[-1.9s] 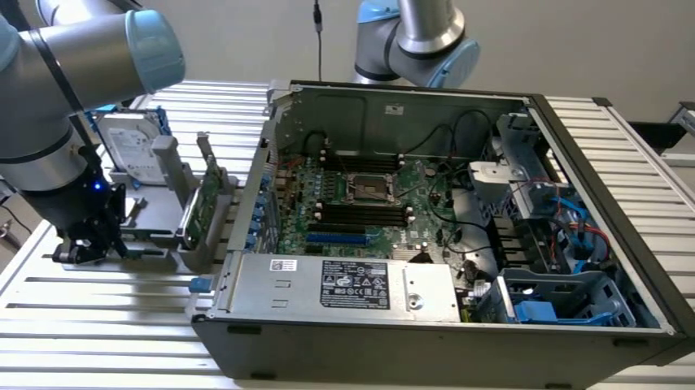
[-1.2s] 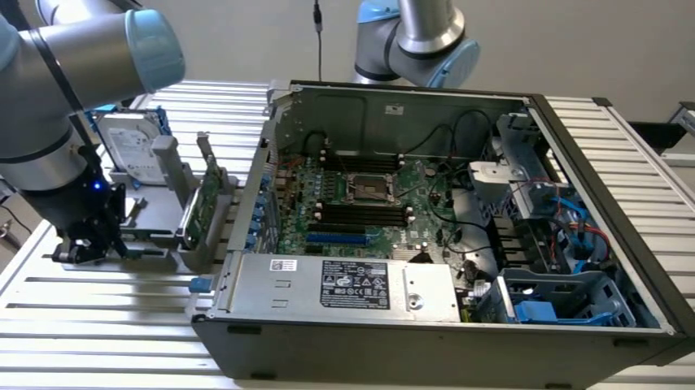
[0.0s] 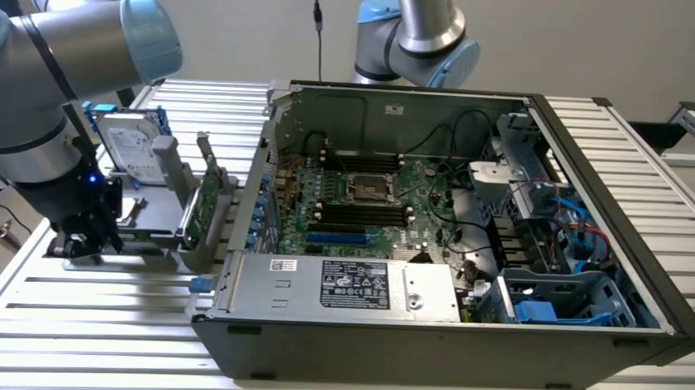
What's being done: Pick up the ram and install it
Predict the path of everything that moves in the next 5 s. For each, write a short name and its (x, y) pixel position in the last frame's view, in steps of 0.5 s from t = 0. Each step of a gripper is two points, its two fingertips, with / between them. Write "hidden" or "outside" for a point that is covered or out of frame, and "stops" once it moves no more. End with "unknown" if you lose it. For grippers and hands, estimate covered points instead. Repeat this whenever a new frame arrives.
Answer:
green RAM stick: (112, 249) (106, 242) (99, 232) (98, 222) (100, 211) (111, 199) (122, 185) (135, 176) (154, 171) (172, 165) (189, 160)
gripper: (114, 249)/(113, 252) (109, 242)/(108, 245) (102, 233)/(100, 235) (96, 222)/(94, 225) (100, 211)/(99, 214) (111, 199)/(109, 201) (120, 186)/(119, 188) (134, 175)/(133, 178) (152, 170)/(151, 172) (171, 164)/(170, 166) (190, 158)/(189, 160)

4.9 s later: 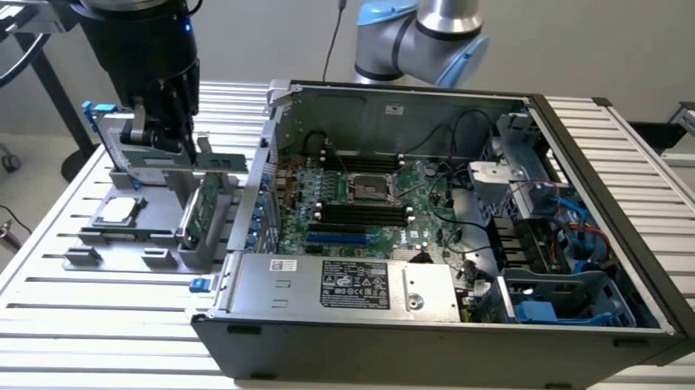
green RAM stick: (185, 160) (206, 159) (227, 157) (248, 156) (269, 155) (289, 155) (309, 155) (328, 157) (345, 158) (354, 153) (359, 149)
gripper: (186, 159)/(185, 162) (205, 155)/(204, 157) (226, 154)/(225, 156) (247, 153)/(246, 156) (267, 153)/(267, 155) (288, 153)/(287, 155) (308, 154)/(308, 156) (328, 155)/(328, 158) (347, 158)/(347, 161) (356, 153)/(356, 155) (357, 144)/(357, 146)

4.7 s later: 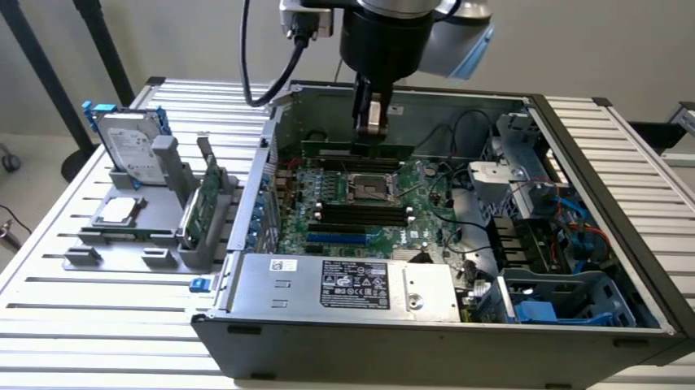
green RAM stick: (357, 151) (359, 148) (362, 145) (364, 142) (366, 139) (367, 142) (367, 145) (367, 147) (366, 149) (366, 152) (365, 155)
gripper: (356, 149)/(356, 151) (357, 141)/(357, 144) (358, 136)/(358, 138) (361, 135)/(361, 137) (364, 138)/(364, 140) (366, 141)/(365, 143) (365, 145)/(365, 147) stops

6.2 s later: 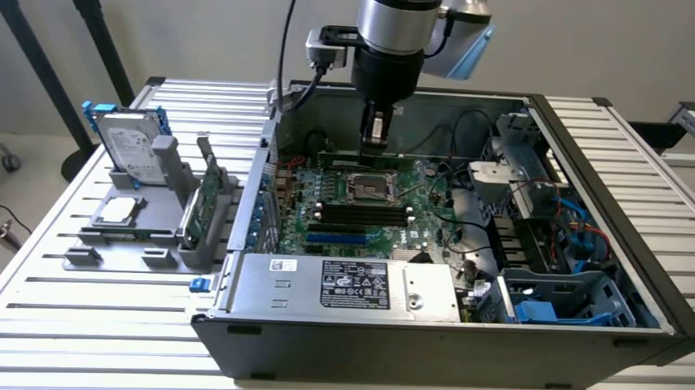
green RAM stick: (365, 163) (365, 168) (364, 174) (364, 180) (364, 185) (364, 190) (365, 195) (365, 200) stops
gripper: (364, 161)/(363, 163) (363, 166)/(363, 168) (363, 172)/(363, 174) (362, 178)/(362, 180) (362, 184)/(362, 186) (362, 189)/(362, 191) (364, 193)/(363, 195) (364, 197)/(364, 199) stops

